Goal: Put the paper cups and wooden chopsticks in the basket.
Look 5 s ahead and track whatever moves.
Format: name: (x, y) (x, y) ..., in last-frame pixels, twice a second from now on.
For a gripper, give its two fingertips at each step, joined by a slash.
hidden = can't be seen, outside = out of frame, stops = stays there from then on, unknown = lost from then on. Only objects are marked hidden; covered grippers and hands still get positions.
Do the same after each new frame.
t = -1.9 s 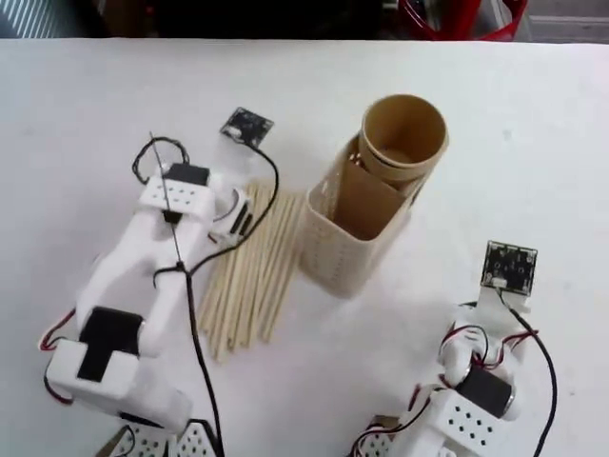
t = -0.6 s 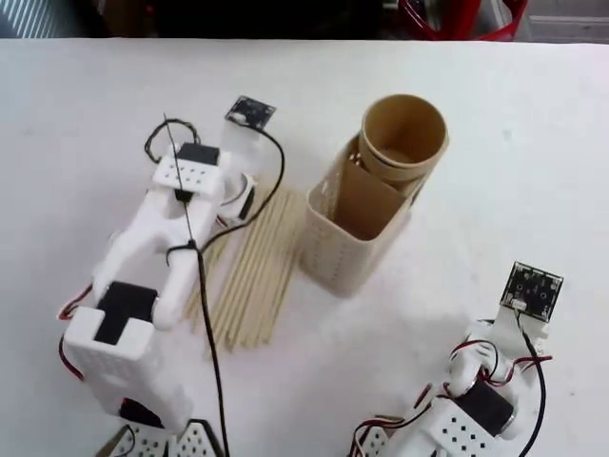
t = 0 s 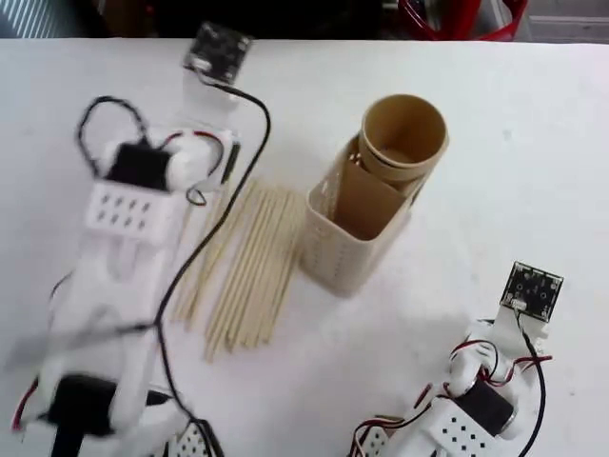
wooden chopstick: (204, 171) (329, 112) (385, 116) (383, 181) (379, 212) stops
left gripper: (203, 161)/(209, 163) (334, 89)/(344, 96) (393, 86)/(405, 95) (343, 99)/(364, 106) (235, 156)/(257, 161) (191, 216)/(209, 221) (196, 233)/(214, 238) (200, 238)/(218, 243) (203, 239)/(217, 243) (206, 241)/(215, 244) (207, 242)/(214, 245)

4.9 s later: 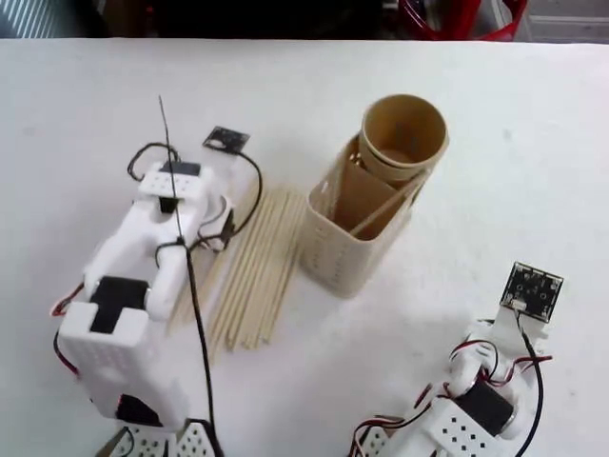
wooden chopstick: (207, 253) (207, 248) (216, 141) (306, 132) (371, 124) (377, 162) (371, 208) stops
left gripper: (207, 244)/(213, 247) (209, 235)/(216, 238) (214, 131)/(223, 134) (304, 125)/(316, 131) (370, 112)/(383, 119) (364, 119)/(382, 126) (266, 130)/(290, 136) (197, 214)/(217, 219) (193, 220)/(211, 224) (191, 226)/(206, 229) (195, 225)/(202, 227)

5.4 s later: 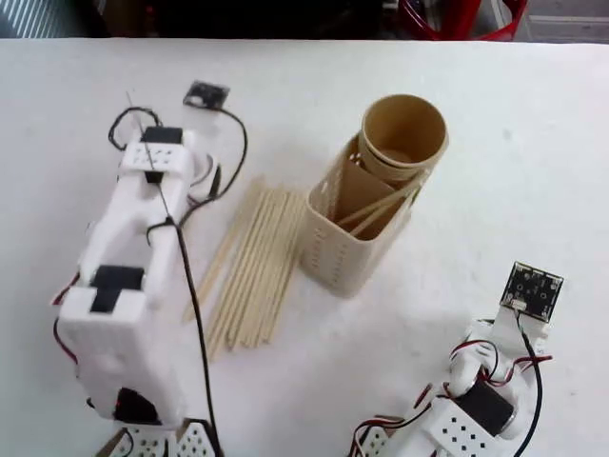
wooden chopstick: (187, 224) (241, 163) (342, 112) (378, 121) (380, 138) (373, 206) stops
left gripper: (191, 204)/(198, 206) (251, 135)/(260, 139) (349, 89)/(360, 94) (389, 99)/(401, 107) (387, 111)/(402, 121) (309, 120)/(331, 130) (207, 170)/(226, 175) (217, 227)/(233, 232) (218, 228)/(234, 233) (222, 233)/(234, 237) (226, 234)/(235, 237)

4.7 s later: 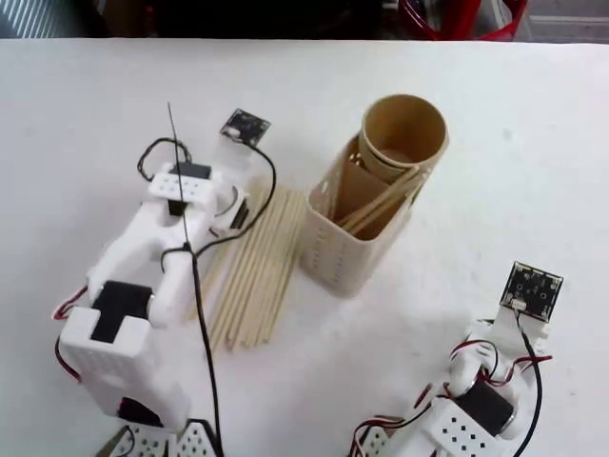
wooden chopstick: (223, 249) (224, 245) (226, 241) (234, 201) (302, 126) (387, 142) (383, 209) stops
left gripper: (225, 236)/(234, 240) (227, 232)/(235, 236) (229, 228)/(236, 231) (238, 182)/(246, 185) (306, 101)/(317, 107) (402, 85)/(417, 93) (370, 121)/(389, 129) (242, 184)/(262, 190) (231, 234)/(248, 240) (237, 236)/(253, 241) (241, 238)/(255, 243)

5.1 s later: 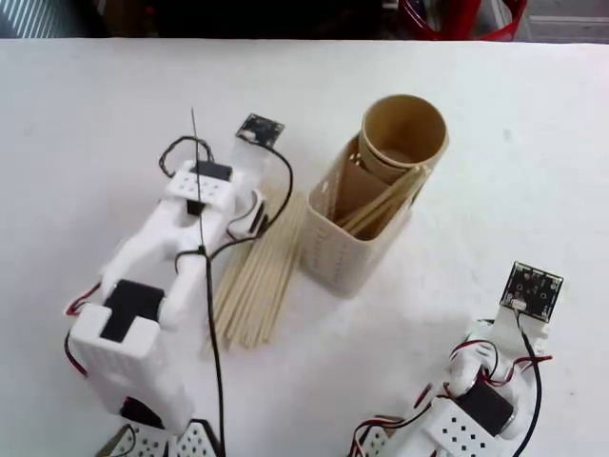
wooden chopstick: (239, 261) (223, 256) (210, 252) stops
wooden chopstick: (235, 257) (217, 251) (203, 246) stops
left gripper: (242, 238)/(255, 244) (225, 232)/(237, 236) (211, 227)/(223, 230) (211, 227)/(226, 231) (211, 228)/(224, 232) (226, 231)/(240, 236) (223, 233)/(238, 238) (221, 234)/(236, 239) (222, 234)/(236, 239) (214, 234)/(229, 238) (210, 236)/(221, 240)

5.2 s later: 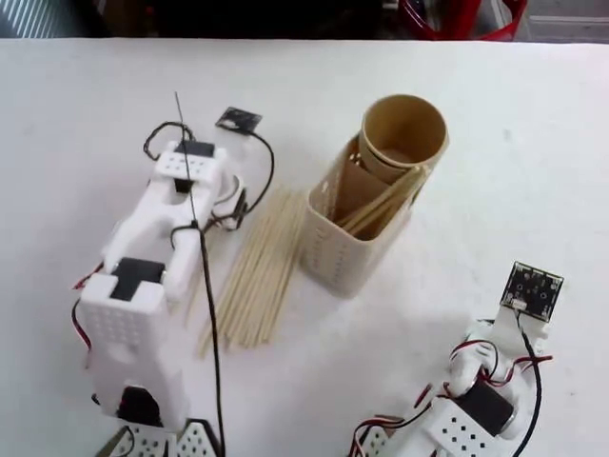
wooden chopstick: (207, 250) (210, 197) (266, 116) (400, 86) (360, 193) (352, 199) (343, 198) stops
wooden chopstick: (203, 245) (204, 241) (204, 240) (204, 240) (204, 240) (204, 240) (204, 240) (203, 240) (203, 228) (203, 201) (260, 150)
left gripper: (210, 238)/(218, 241) (210, 187)/(217, 190) (268, 101)/(277, 105) (410, 55)/(422, 62) (412, 78)/(435, 87) (221, 90)/(245, 96) (201, 208)/(219, 212) (200, 228)/(214, 232) (203, 218)/(212, 222) (206, 189)/(213, 191) (272, 122)/(283, 128)

